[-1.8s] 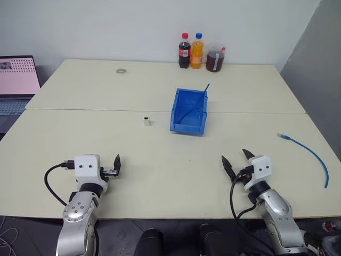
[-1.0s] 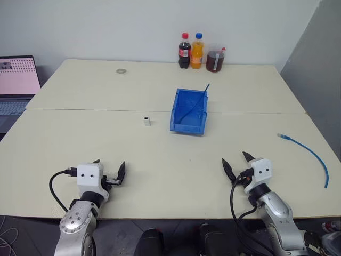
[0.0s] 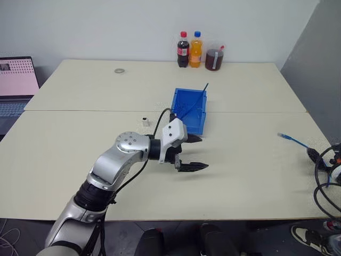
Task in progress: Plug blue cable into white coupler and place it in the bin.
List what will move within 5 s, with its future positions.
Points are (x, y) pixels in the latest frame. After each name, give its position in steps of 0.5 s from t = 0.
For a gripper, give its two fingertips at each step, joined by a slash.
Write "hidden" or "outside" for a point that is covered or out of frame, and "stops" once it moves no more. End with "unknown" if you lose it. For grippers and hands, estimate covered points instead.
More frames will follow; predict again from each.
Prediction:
blue network cable: (311, 152) (312, 152) (305, 156) (251, 155) (198, 156) (185, 159) (185, 161) (184, 162) (193, 161) (215, 142) (231, 127)
left gripper: (202, 140)/(209, 165) (209, 142)/(213, 168) (209, 142)/(214, 168) (169, 158)/(176, 180) (130, 167)/(141, 186) (125, 164)/(136, 181) (136, 162)/(144, 175) (147, 159)/(151, 169) (156, 165)/(158, 169) (171, 150)/(173, 154) (180, 140)/(182, 144)
right gripper: (307, 148)/(328, 143) (313, 159)/(321, 156) (308, 166)/(311, 164) (257, 161)/(259, 158) (206, 159)/(208, 157) (193, 164)/(196, 158) (194, 169)/(198, 156) (195, 175)/(201, 153) (197, 174)/(204, 152) (195, 167)/(203, 150) (188, 149)/(198, 138)

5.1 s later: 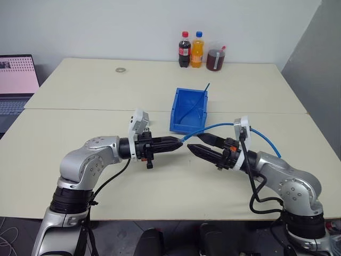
blue network cable: (233, 126) (236, 125) (238, 125) (239, 126) (239, 126) (243, 132) (244, 133) (245, 133) (245, 134) (245, 134) (255, 140)
white coupler: (147, 122) (147, 122) (147, 122) (147, 122) (147, 122) (147, 122) (147, 122) (147, 122) hidden hidden (153, 145)
left gripper: (181, 140)/(183, 143) (183, 140)/(185, 144) (185, 141)/(187, 145) (185, 141)/(187, 146) (175, 141)/(181, 149) (140, 137)/(159, 144) (129, 128)/(151, 132) (135, 124)/(157, 126) (140, 123)/(157, 124) (144, 122)/(151, 123) (152, 142)/(157, 149)
right gripper: (187, 145)/(197, 135) (181, 141)/(189, 131) (182, 138)/(185, 134) (182, 137)/(185, 135) (184, 138)/(186, 136) (190, 146)/(192, 143) (192, 146)/(194, 142) (192, 144)/(194, 141) (192, 146)/(194, 142) (193, 146)/(194, 143) (198, 156)/(200, 152)

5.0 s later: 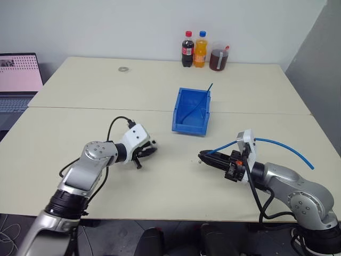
blue network cable: (255, 140) (241, 145) (216, 144) (204, 145) (202, 146) (200, 145) (198, 143) stops
white coupler: (153, 145) (167, 165) (166, 166) stops
left gripper: (152, 142)/(157, 149) (166, 162)/(168, 170) stops
right gripper: (198, 156)/(200, 152) (187, 165)/(189, 161) (170, 160)/(172, 156) (162, 160)/(164, 155) (161, 162)/(164, 157) stops

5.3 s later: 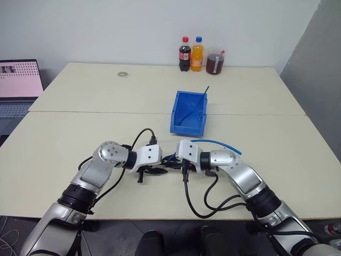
left gripper: (165, 164)/(168, 172) (166, 164)/(168, 172) (165, 164)/(168, 172) (165, 164)/(168, 172) (166, 164)/(169, 172) (166, 164)/(169, 172) (166, 164)/(168, 172) (165, 164)/(168, 172) (164, 164)/(167, 172) (164, 165)/(166, 173) (158, 162)/(161, 177)

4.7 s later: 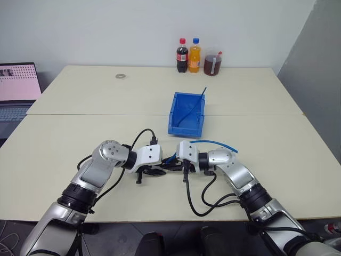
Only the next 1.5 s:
blue network cable: (194, 142) (202, 142) (227, 92) (207, 92)
white coupler: (163, 169) (169, 169) (183, 121) (183, 116)
left gripper: (164, 164)/(166, 173) (155, 161)/(158, 179) (152, 127)/(162, 148) (159, 116)/(169, 138)
right gripper: (158, 165)/(160, 161) (164, 164)/(165, 160) (183, 114)/(184, 110) (191, 104)/(195, 98)

